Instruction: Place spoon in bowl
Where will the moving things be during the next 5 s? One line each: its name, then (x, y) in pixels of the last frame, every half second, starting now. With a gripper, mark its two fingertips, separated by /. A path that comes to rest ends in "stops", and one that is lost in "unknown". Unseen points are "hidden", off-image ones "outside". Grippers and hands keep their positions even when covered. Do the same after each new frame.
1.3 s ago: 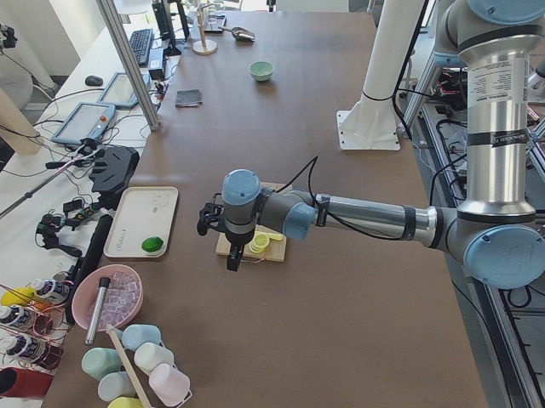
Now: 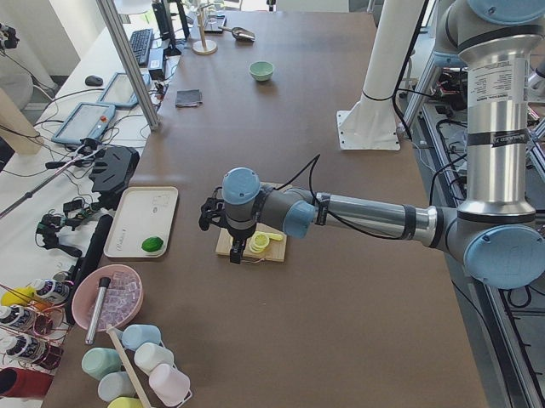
white spoon: hidden hidden hidden (261, 198) (261, 198) (260, 198) (260, 196) (260, 187) (259, 176) (259, 167) (260, 148)
left gripper: (234, 263)/(236, 260) (236, 244)/(237, 240) (237, 224)/(239, 221) (239, 204)/(240, 201) (242, 203)/(243, 198) (244, 202)/(246, 197) (249, 199)/(250, 194) (251, 190)/(252, 186) (251, 179)/(252, 175) (251, 170)/(252, 166) (252, 152)/(253, 148)
right gripper: (270, 11)/(272, 11) (270, 12)/(272, 12) (270, 14)/(272, 14) (271, 15)/(272, 15) (268, 26)/(269, 25) (265, 37)/(266, 35) (262, 43)/(263, 41) (260, 52)/(261, 49) (261, 62)/(261, 60) (263, 73)/(263, 70) (266, 85)/(266, 82)

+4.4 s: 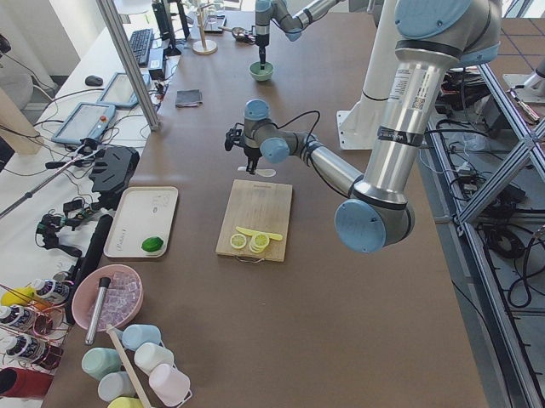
white spoon: (259, 172) (260, 153) (260, 134) (261, 122) (263, 117) (264, 112) (263, 117) (262, 123) stops
green bowl: (261, 71) hidden hidden hidden hidden (267, 125) stops
left gripper: (250, 174)/(251, 171) (252, 156)/(253, 153) (253, 138)/(254, 135) (255, 126)/(256, 122) (257, 121)/(258, 117) (260, 115)/(260, 112) (240, 150)/(242, 145) (219, 188)/(222, 182) (206, 217)/(210, 210) (206, 234)/(210, 226) (207, 250)/(211, 243)
right gripper: (262, 70)/(262, 67) (265, 82)/(265, 79) (268, 94)/(268, 91) (268, 97)/(268, 94) (267, 89)/(267, 86) (266, 81)/(266, 78) (263, 63)/(264, 60) (261, 44)/(261, 42) (259, 30)/(260, 29) (260, 25)/(261, 23) (260, 19)/(262, 18)

